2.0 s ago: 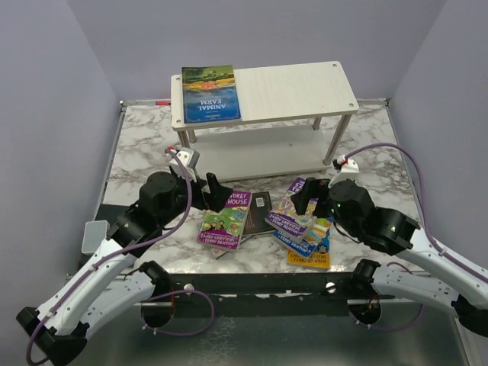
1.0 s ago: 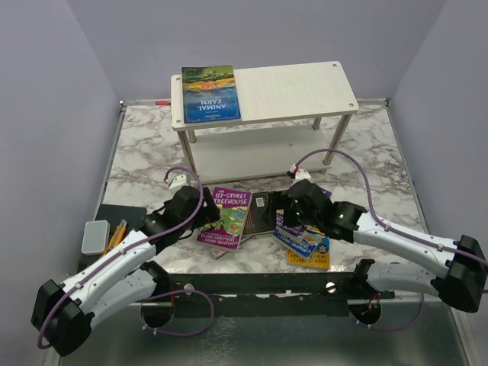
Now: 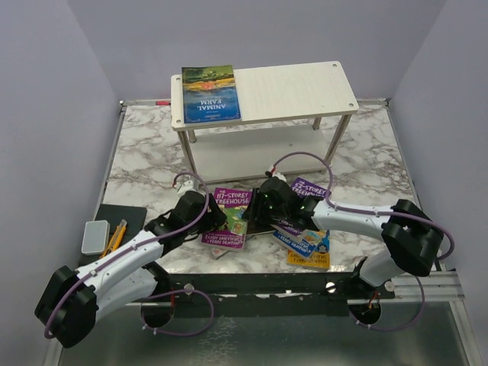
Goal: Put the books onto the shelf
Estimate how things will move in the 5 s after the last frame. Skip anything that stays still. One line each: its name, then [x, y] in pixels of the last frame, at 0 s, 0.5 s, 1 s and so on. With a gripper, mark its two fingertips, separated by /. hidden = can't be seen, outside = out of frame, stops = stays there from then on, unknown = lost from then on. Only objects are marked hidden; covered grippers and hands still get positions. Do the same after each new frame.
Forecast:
magenta 117-Storey Treehouse book: [227, 219] [228, 219] [229, 218] [230, 217] [234, 217] [238, 218] [242, 219] [241, 221] [246, 202] [249, 191] [246, 186]
robot's left gripper: [208, 222]/[225, 216] [210, 223]/[230, 215] [212, 220]/[230, 213] [214, 219]/[223, 215] [219, 222]/[226, 218] [225, 219]/[235, 212] [233, 215]/[236, 213] [232, 217]/[235, 215] [234, 199]/[236, 197] [234, 187]/[235, 185] [230, 185]/[230, 183]
robot's right gripper: [243, 216]/[254, 218] [246, 219]/[247, 219] [248, 219]/[248, 219] [249, 219]/[249, 219] [253, 220]/[253, 220] [253, 225]/[253, 225] [252, 227]/[252, 227] [256, 229]/[259, 230] [266, 222]/[275, 224] [261, 220]/[264, 219] [257, 219]/[256, 218]

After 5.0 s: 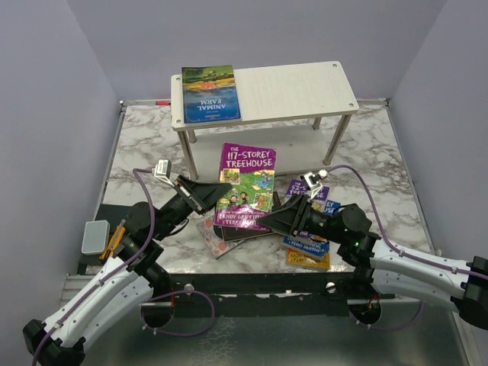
magenta 117-Storey Treehouse book: [246, 186] [241, 183] [254, 162] [239, 135] [223, 107] [208, 79] [210, 83] [211, 86] [213, 89] stops
robot's left gripper: [230, 184]/[230, 183] [225, 181]/[225, 180] [211, 182]/[220, 180] [202, 190]/[222, 188] [201, 195]/[223, 196] [207, 199]/[228, 203] stops
robot's right gripper: [258, 219]/[256, 218] [252, 216]/[252, 215] [258, 193]/[259, 192] [246, 153]/[249, 152] [227, 114]/[231, 113] [216, 106]/[218, 107] [218, 108]/[220, 110] [219, 102]/[227, 110] [227, 98]/[240, 106] [235, 94]/[246, 98] [232, 98]/[238, 99]

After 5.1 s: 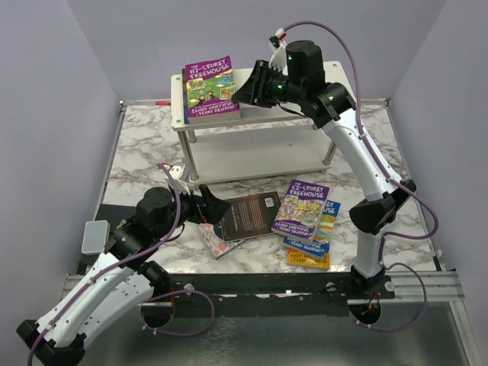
robot's left gripper: [209, 199]/[230, 203] [209, 199]/[230, 203] [210, 200]/[232, 204] [218, 205]/[240, 208] [247, 220]/[268, 227] [256, 219]/[278, 224] [266, 213]/[287, 216] [278, 214]/[295, 217] [279, 213]/[295, 214] [278, 218]/[295, 221] [273, 215]/[292, 219]
robot's right gripper: [232, 99]/[237, 100] [231, 99]/[238, 100] [265, 110]/[277, 112] [297, 170]/[311, 173] [306, 209]/[323, 216] [310, 222]/[327, 232] [303, 216]/[318, 227] [298, 211]/[308, 220] [300, 213]/[303, 216] [302, 219]/[304, 220] [311, 227]/[313, 228]

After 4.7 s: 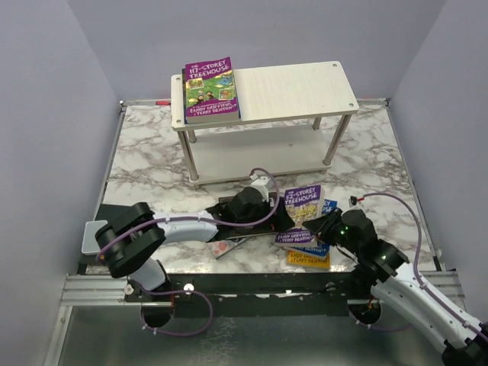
purple 52-Storey Treehouse book: [300, 216] [307, 217] [293, 211] [283, 200] [278, 200] [281, 201] [283, 194] [282, 195] [281, 195] [281, 191] [289, 175]
robot's left gripper: [275, 219]/[294, 223] [270, 216]/[287, 219] [268, 224]/[278, 225] [266, 220]/[268, 221] [270, 219]/[271, 219] [274, 218]/[274, 219] [277, 212]/[277, 212] [276, 215]/[277, 215] [273, 212]/[275, 213] [272, 209]/[274, 210] [243, 197]/[258, 200]
robot's right gripper: [306, 224]/[308, 226] [313, 227]/[315, 228] [303, 223]/[304, 223] [294, 210]/[294, 210] [289, 209]/[289, 209] [292, 210]/[292, 210] [298, 214]/[298, 211] [298, 219]/[295, 216] [297, 220]/[296, 220] [297, 215]/[297, 215] [302, 200]/[303, 200]

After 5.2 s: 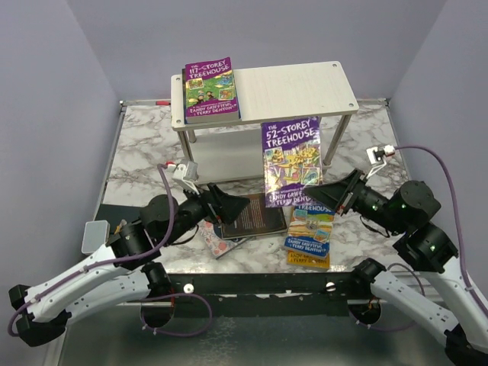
purple 52-Storey Treehouse book: [293, 162] [283, 117] [272, 88] [270, 81] [258, 82] [261, 90] stops
robot's left gripper: [228, 194]/[248, 198] [216, 198]/[241, 205] [217, 203]/[242, 212] [216, 204]/[241, 214] stops
robot's right gripper: [305, 187]/[306, 187] [292, 143]/[295, 143] [282, 112]/[285, 113] [280, 102]/[282, 103] [273, 102]/[276, 103] [271, 101]/[279, 106] [273, 95]/[288, 102] [281, 94]/[296, 99] [279, 99]/[288, 103] [279, 103]/[287, 106] [292, 99]/[307, 104]

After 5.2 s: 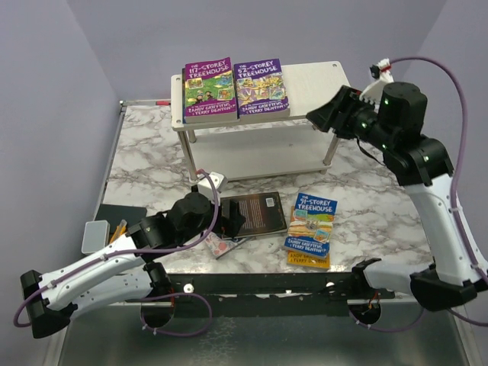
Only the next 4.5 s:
blue 91-Storey Treehouse book: [311, 224] [311, 224] [311, 224] [311, 224] [310, 223] [305, 219] [300, 215] [293, 213] [291, 212] [290, 211]
robot's left gripper: [220, 207]/[244, 218] [237, 213]/[260, 224] [262, 227]/[284, 236] [277, 223]/[298, 232] [279, 223]/[301, 231] [280, 223]/[299, 230] [277, 222]/[291, 224] [279, 229]/[287, 229] [281, 234]/[284, 233] [279, 233]/[282, 233]
robot's right gripper: [308, 114]/[324, 118] [319, 179]/[334, 184] [322, 215]/[337, 224] [321, 227]/[334, 239] [317, 232]/[327, 240] [314, 233]/[318, 237] [310, 229]/[313, 232] [305, 225]/[308, 227] [305, 226]/[307, 228] [303, 228]/[313, 236]

